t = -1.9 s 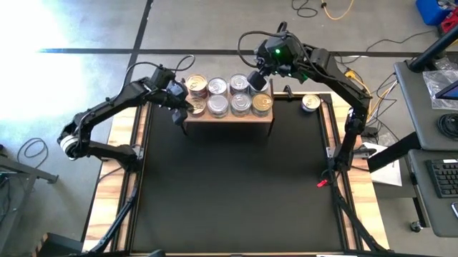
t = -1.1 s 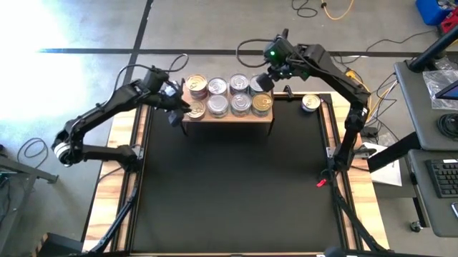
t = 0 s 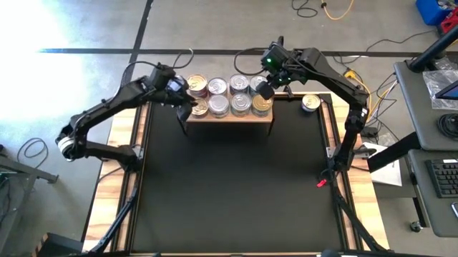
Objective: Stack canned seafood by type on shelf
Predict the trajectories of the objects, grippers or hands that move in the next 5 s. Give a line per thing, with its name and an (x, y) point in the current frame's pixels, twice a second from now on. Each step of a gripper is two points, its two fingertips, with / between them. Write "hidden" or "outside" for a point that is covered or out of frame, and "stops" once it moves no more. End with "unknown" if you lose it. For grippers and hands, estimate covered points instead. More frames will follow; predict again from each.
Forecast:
purple can with gold lid: (310, 104) (310, 104) (310, 104) (310, 108) (311, 116) hidden hidden (273, 194) (264, 194) (241, 202) (230, 207)
left gripper: (197, 106)/(198, 104) (174, 109)/(175, 106) (170, 109)/(171, 107) (171, 112)/(172, 109) (173, 112)/(174, 109) (188, 111)/(188, 103) (205, 127)/(205, 119) (219, 147)/(218, 138) (195, 191)/(195, 178) (185, 219)/(186, 205) (187, 227)/(190, 212)
right gripper: (261, 94)/(261, 91) (293, 94)/(298, 82) (302, 109)/(312, 95) (303, 114)/(317, 102) (301, 126)/(314, 114) (292, 146)/(295, 130) (280, 182)/(275, 166) (275, 203)/(265, 187) (265, 203)/(257, 187) (242, 212)/(234, 195) (236, 220)/(229, 197)

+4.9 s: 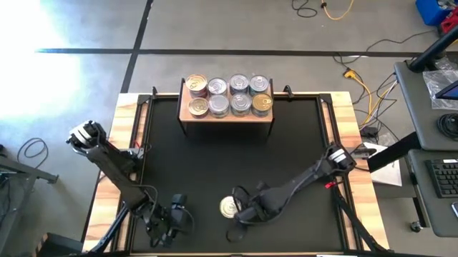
purple can with gold lid: (230, 207) (230, 207) (230, 207) (230, 207) (227, 206) (225, 206) (214, 184) (200, 156) (195, 132) (189, 109) (195, 104)
left gripper: (186, 228)/(189, 214) (192, 223)/(193, 206) (204, 216)/(205, 196) (218, 217)/(218, 195) (227, 218)/(227, 195) (229, 217)/(229, 197) (218, 195)/(219, 175) (204, 168)/(205, 146) (198, 144)/(202, 124) (191, 120)/(198, 102) (195, 114)/(202, 96)
right gripper: (236, 220)/(229, 197) (238, 221)/(231, 199) (236, 220)/(230, 199) (234, 219)/(228, 198) (229, 217)/(224, 198) (227, 217)/(221, 198) (222, 203)/(218, 184) (216, 183)/(213, 168) (208, 150)/(206, 140) (200, 117)/(200, 113) (200, 111)/(200, 107)

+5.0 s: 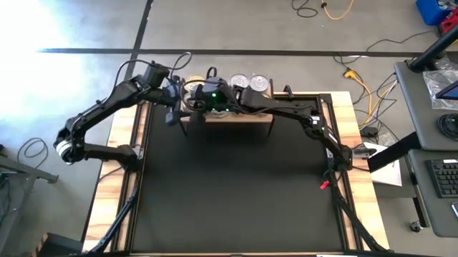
left gripper: (195, 114)/(202, 96) (195, 114)/(203, 97) (193, 114)/(200, 96) (185, 112)/(189, 101) (189, 108)/(190, 106) stops
right gripper: (200, 111)/(200, 107) (200, 111)/(200, 107) (201, 110)/(201, 106) (203, 106)/(203, 103) (208, 106)/(208, 103) (208, 107)/(208, 105) (210, 106)/(210, 103) (208, 109)/(208, 106) (205, 116)/(205, 113) (208, 113)/(208, 110) (210, 112)/(210, 109)

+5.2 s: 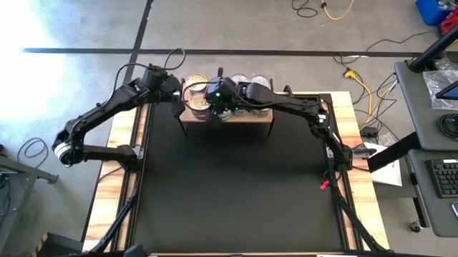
left gripper: (188, 104)/(188, 101) (182, 106)/(182, 104) (176, 108)/(178, 102) (176, 111)/(179, 99) (179, 115)/(181, 99) (177, 121)/(177, 101) (167, 120)/(164, 102) (169, 125)/(166, 110) (177, 134)/(177, 122) (179, 142)/(179, 127) (180, 150)/(181, 132)
right gripper: (210, 112)/(210, 109) (208, 111)/(208, 108) (206, 109)/(206, 106) (206, 108)/(206, 105) (211, 114)/(211, 111) (211, 109)/(211, 106) (228, 124)/(228, 121) (252, 139)/(252, 137) (276, 151)/(276, 149) (281, 153)/(281, 151) (286, 156)/(286, 153)

